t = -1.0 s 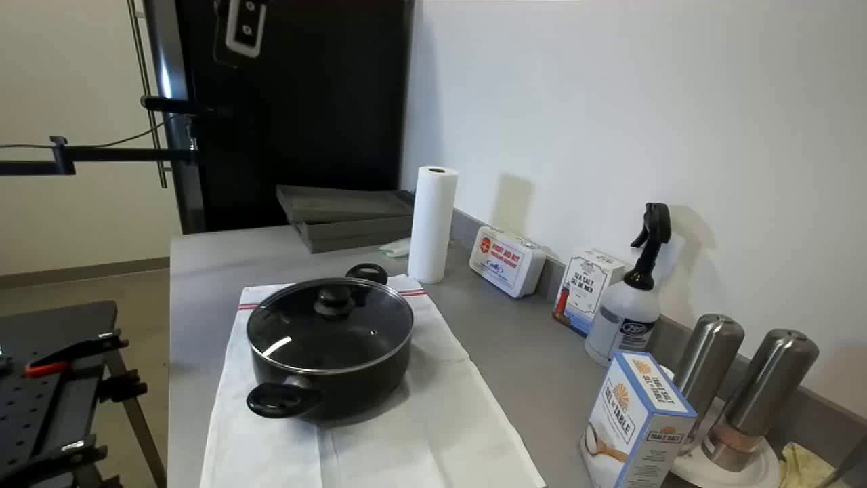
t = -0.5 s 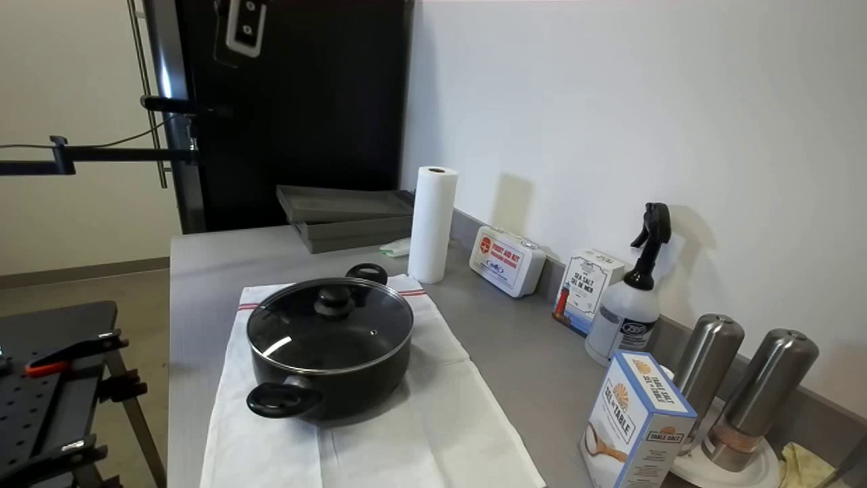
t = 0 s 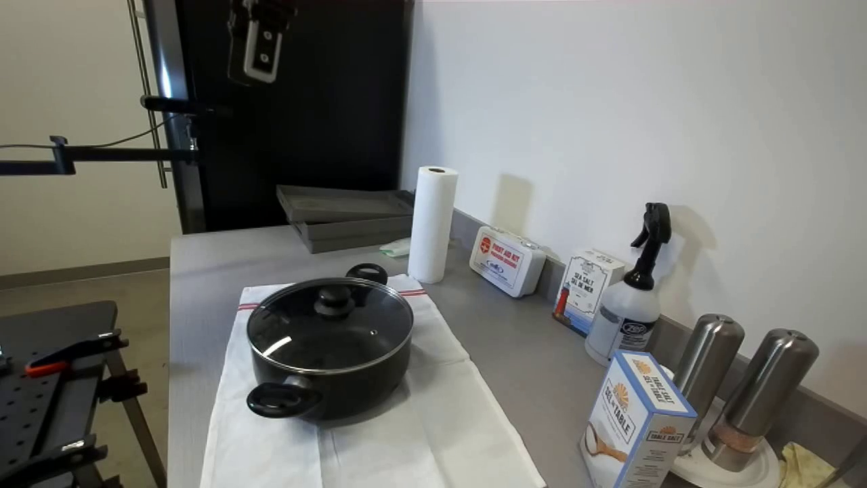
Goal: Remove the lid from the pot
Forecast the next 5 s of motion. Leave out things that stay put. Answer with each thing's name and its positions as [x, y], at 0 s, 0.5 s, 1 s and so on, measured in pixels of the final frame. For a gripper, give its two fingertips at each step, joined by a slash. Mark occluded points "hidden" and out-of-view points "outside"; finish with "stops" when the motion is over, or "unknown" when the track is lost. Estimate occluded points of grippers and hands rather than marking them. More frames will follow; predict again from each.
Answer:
glass pot lid with black knob: [331, 324] [331, 324] [331, 324] [331, 324] [331, 324] [331, 324] [332, 324] [332, 323] [337, 308] [326, 279] [309, 257]
gripper: [256, 79]/[240, 85] [318, 185]/[292, 170] [354, 253]/[324, 231] [353, 285]/[323, 261] [353, 300]/[323, 276] [348, 312]/[319, 288] [342, 313]/[324, 299] [341, 312]/[325, 299] [348, 295]/[330, 284] [338, 265]/[318, 258] [323, 238]/[300, 234]

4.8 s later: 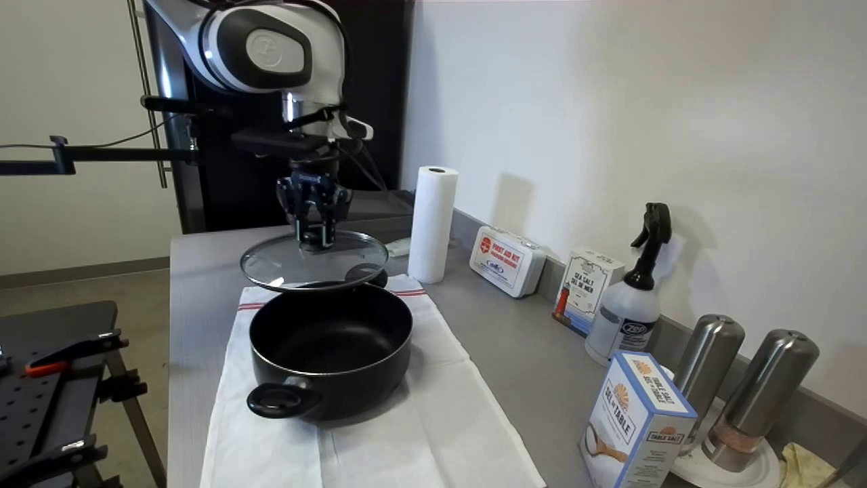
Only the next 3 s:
glass pot lid with black knob: [314, 260] [301, 252] [295, 256] [299, 272] [305, 285] [309, 291] [309, 291]
gripper: [329, 248]/[307, 242] [316, 233]/[293, 230] [308, 243]/[286, 241] [314, 258]/[292, 257] [324, 282]/[302, 282] [330, 282]/[299, 283] [335, 264]/[295, 264]

